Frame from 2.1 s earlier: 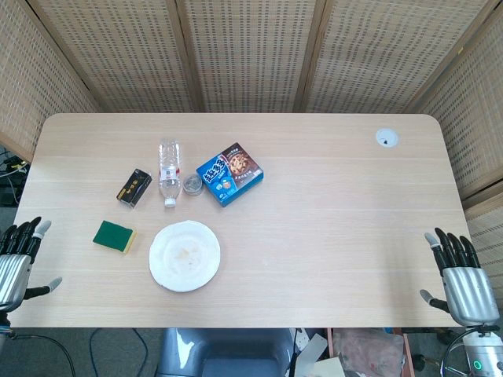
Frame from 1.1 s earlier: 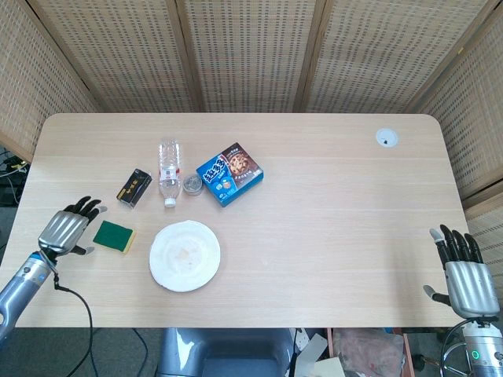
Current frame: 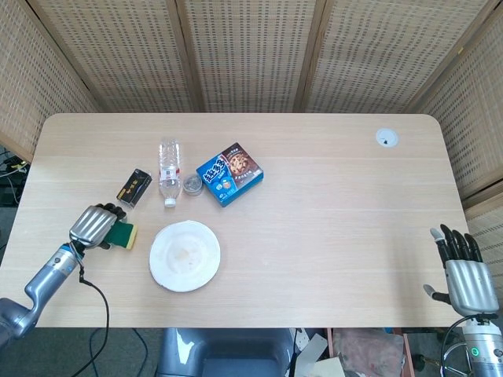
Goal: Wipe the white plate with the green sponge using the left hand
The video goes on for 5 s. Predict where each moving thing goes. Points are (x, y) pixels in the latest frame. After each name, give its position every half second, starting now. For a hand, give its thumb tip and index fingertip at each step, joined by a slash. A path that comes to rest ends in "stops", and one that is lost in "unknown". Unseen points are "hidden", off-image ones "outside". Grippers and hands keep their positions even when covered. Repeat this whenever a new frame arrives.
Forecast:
green and yellow sponge: (117, 233) hidden hidden (187, 234) (182, 225) (178, 238) (176, 242) (176, 239) (176, 234) (179, 240) (181, 249)
left robot hand: (111, 247)/(127, 220) (147, 247)/(163, 224) (189, 248)/(204, 231) (178, 238)/(198, 222) (172, 231)/(193, 213) (168, 243)/(188, 226) (166, 248)/(186, 231) (166, 246)/(187, 229) (166, 243)/(188, 225) (170, 249)/(190, 231) (172, 259)/(193, 239)
right robot hand: (424, 286)/(431, 229) (426, 284)/(434, 228) (429, 281)/(439, 225) (433, 280)/(445, 223) stops

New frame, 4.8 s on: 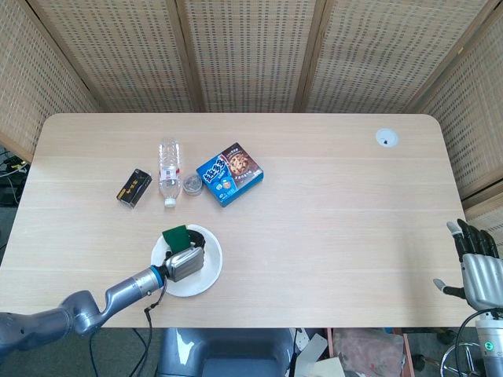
green and yellow sponge: (178, 242) (184, 260) (183, 256) (184, 258) (189, 253) (192, 256) (186, 254) (180, 254) (184, 251) (192, 253) (191, 245)
left robot hand: (169, 251)/(189, 233) (178, 271)/(199, 248) (179, 269)/(194, 242) (181, 270)/(192, 243) (186, 266)/(196, 237) (190, 267)/(197, 239) (185, 265)/(191, 237) (178, 266)/(186, 238) (182, 263)/(189, 235) (191, 264)/(198, 237) (189, 256)/(197, 229)

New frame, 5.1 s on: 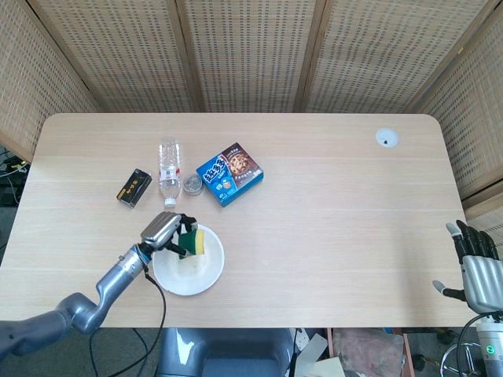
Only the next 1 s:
green and yellow sponge: (190, 243) (130, 229) (116, 232)
left robot hand: (188, 254)/(196, 227) (130, 240)/(141, 214) (112, 248)/(127, 214)

